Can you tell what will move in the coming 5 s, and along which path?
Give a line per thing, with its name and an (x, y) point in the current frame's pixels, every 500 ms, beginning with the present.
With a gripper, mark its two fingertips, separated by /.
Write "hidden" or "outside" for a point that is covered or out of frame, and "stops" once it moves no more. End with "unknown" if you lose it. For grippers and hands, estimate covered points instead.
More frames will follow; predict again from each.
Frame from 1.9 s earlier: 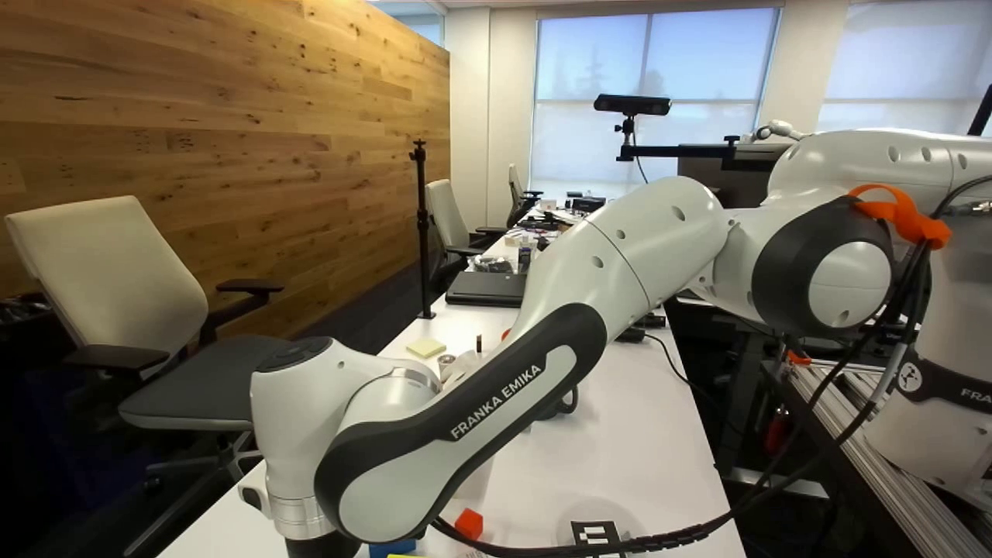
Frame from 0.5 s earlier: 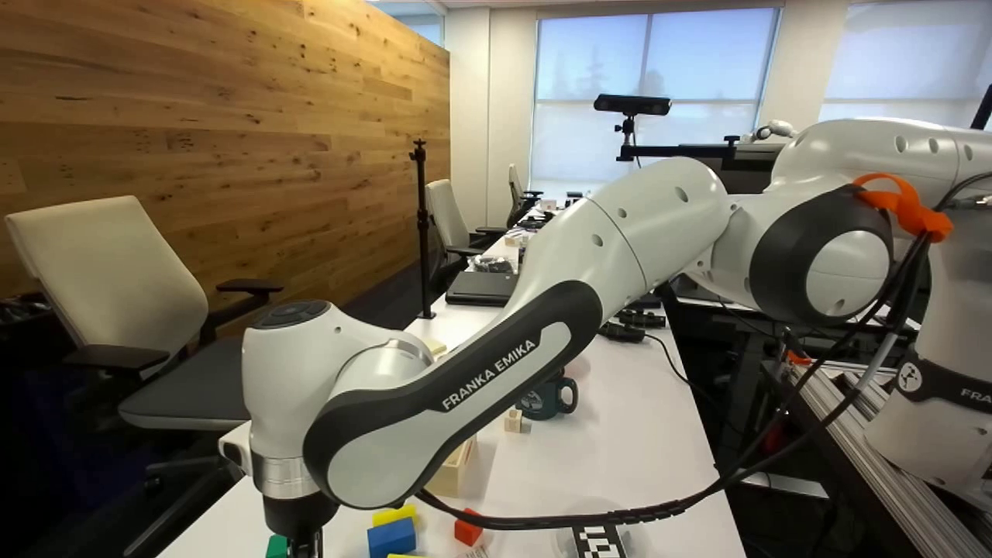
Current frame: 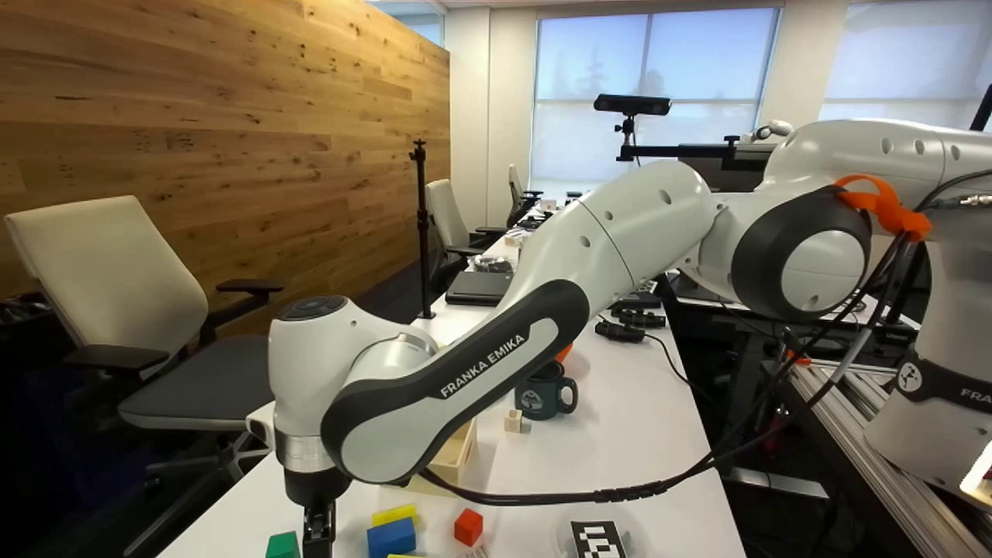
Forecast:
gripper: (326, 521)/outside (336, 507)/outside (348, 488)/(349, 541) (398, 488)/(413, 535) (410, 510)/(433, 556) (407, 517)/outside (407, 514)/outside (400, 529)/outside (417, 555)/outside (423, 544)/outside (431, 554)/outside

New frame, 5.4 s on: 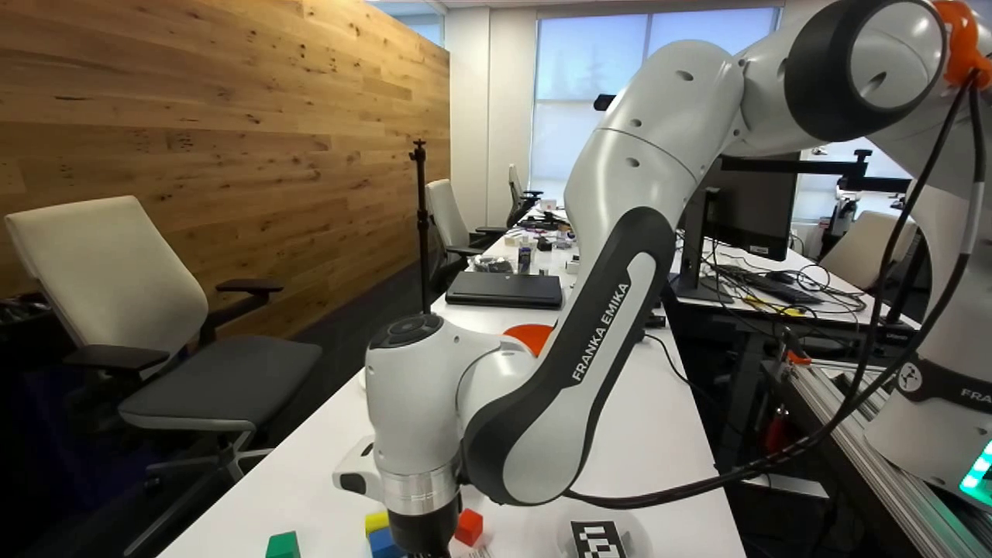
gripper: outside outside outside outside outside outside outside (383, 551)/outside outside outside (336, 547)/outside

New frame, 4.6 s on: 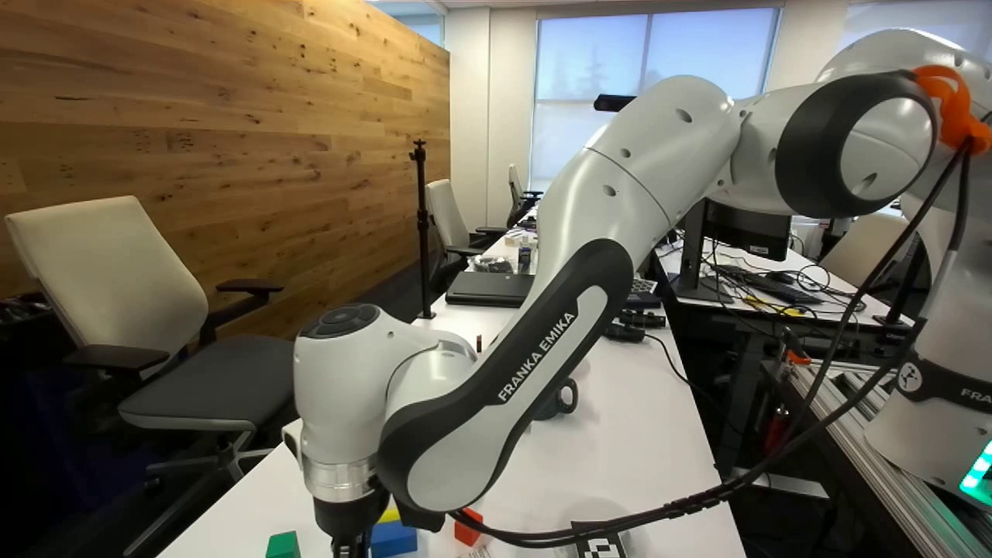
yellow rectangular block: hidden (357, 544) (353, 502) (334, 488) (297, 500) (266, 495) (272, 516) (279, 504) (287, 492) (295, 482) (305, 477)
yellow cylinder: (389, 515) (389, 510) (394, 491) stops
gripper: outside (338, 537)/outside (341, 493)/(334, 510) (326, 476)/(318, 493) (286, 489)/(271, 509) (264, 463)/(241, 482) (263, 496)/(243, 516) (284, 469)/(266, 486) (286, 469)/(269, 486) (286, 467)/(269, 485) (298, 462)/(284, 481)

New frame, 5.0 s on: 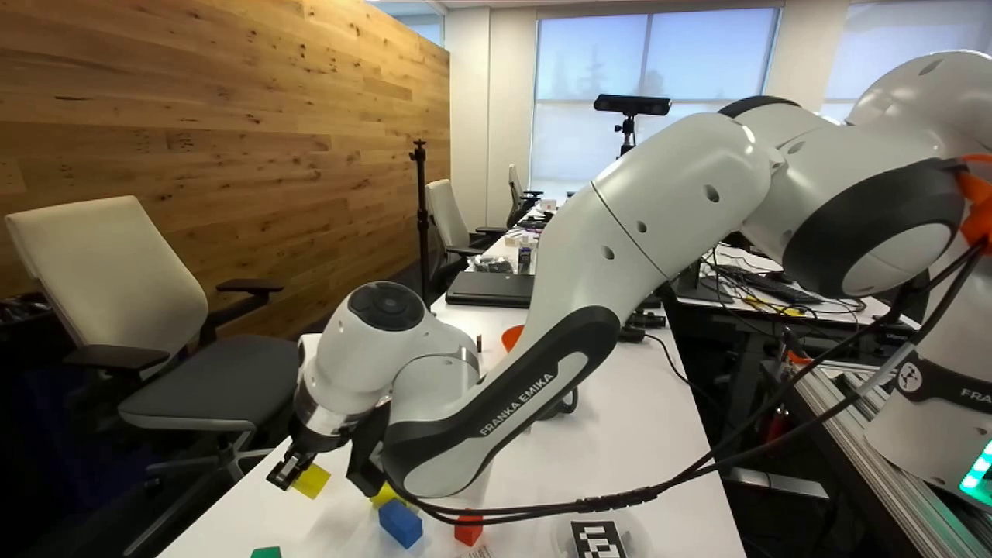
yellow rectangular block: (305, 477) (305, 489) (293, 506) (281, 522) stops
gripper: (298, 462)/(284, 481) (299, 475)/(284, 495) (290, 474)/(274, 494) (305, 463)/(268, 510) (323, 481)/(289, 540) (316, 471)/(290, 529) (315, 486)/(304, 546) (302, 513)/outside (287, 556)/outside (275, 513)/outside (283, 538)/outside

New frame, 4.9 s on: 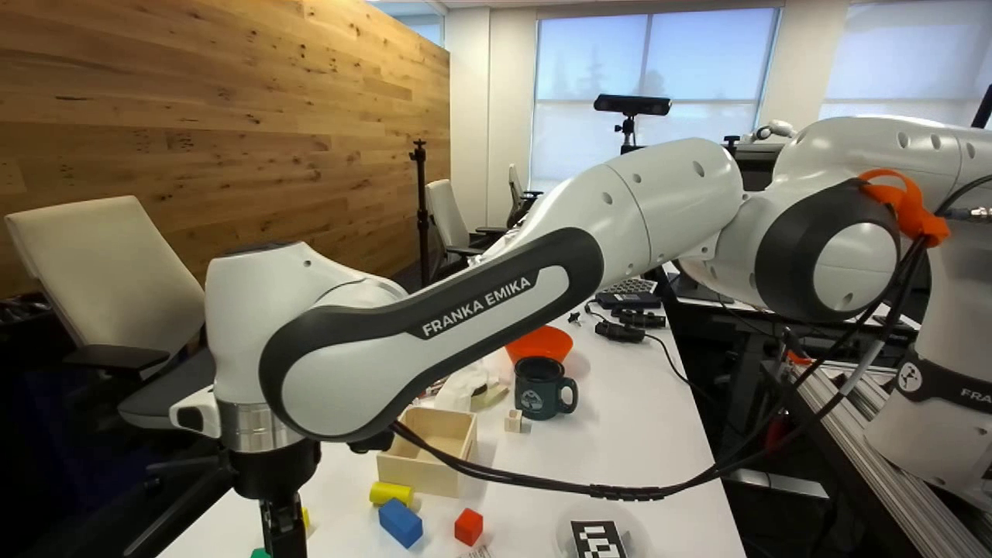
green block: (267, 556) (267, 556) hidden (267, 556) (267, 556) (267, 556) hidden hidden (265, 553) (264, 540) (261, 509)
gripper: (281, 534)/outside (282, 536)/outside (261, 526)/outside (260, 529)/outside (259, 530)/outside (264, 538)/outside (265, 517)/outside (271, 523)/outside (271, 531)/(268, 556) (272, 518)/(268, 543) (262, 478)/(255, 502)

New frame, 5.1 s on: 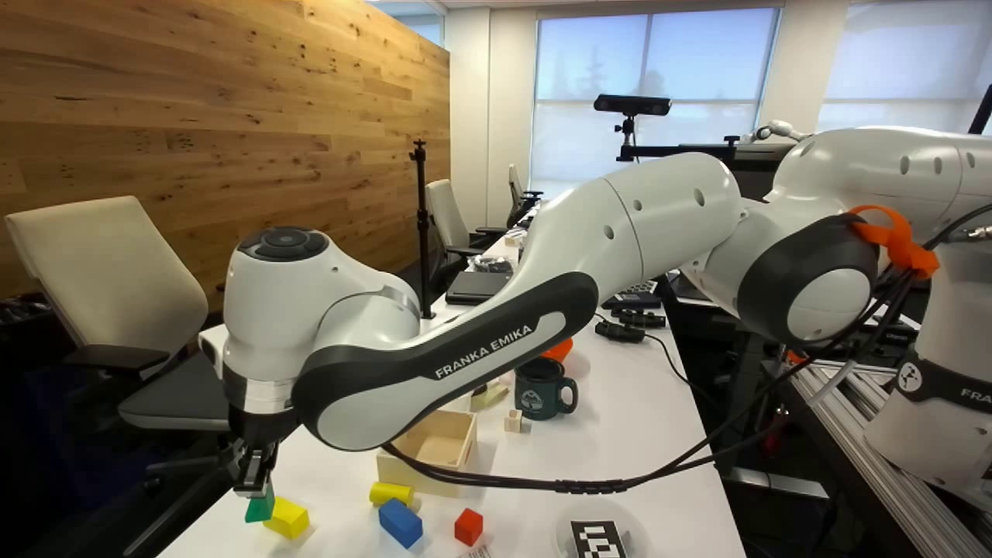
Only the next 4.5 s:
green block: (260, 501) (271, 488) (282, 474) (294, 471) (297, 479) (295, 491) (291, 495) (282, 491) stops
gripper: (264, 468)/(257, 492) (274, 463)/(267, 485) (287, 448)/(278, 468) (302, 438)/(292, 457) (302, 448)/(291, 467) (300, 463)/(289, 484) (300, 464)/(289, 484) (286, 460)/(276, 480) stops

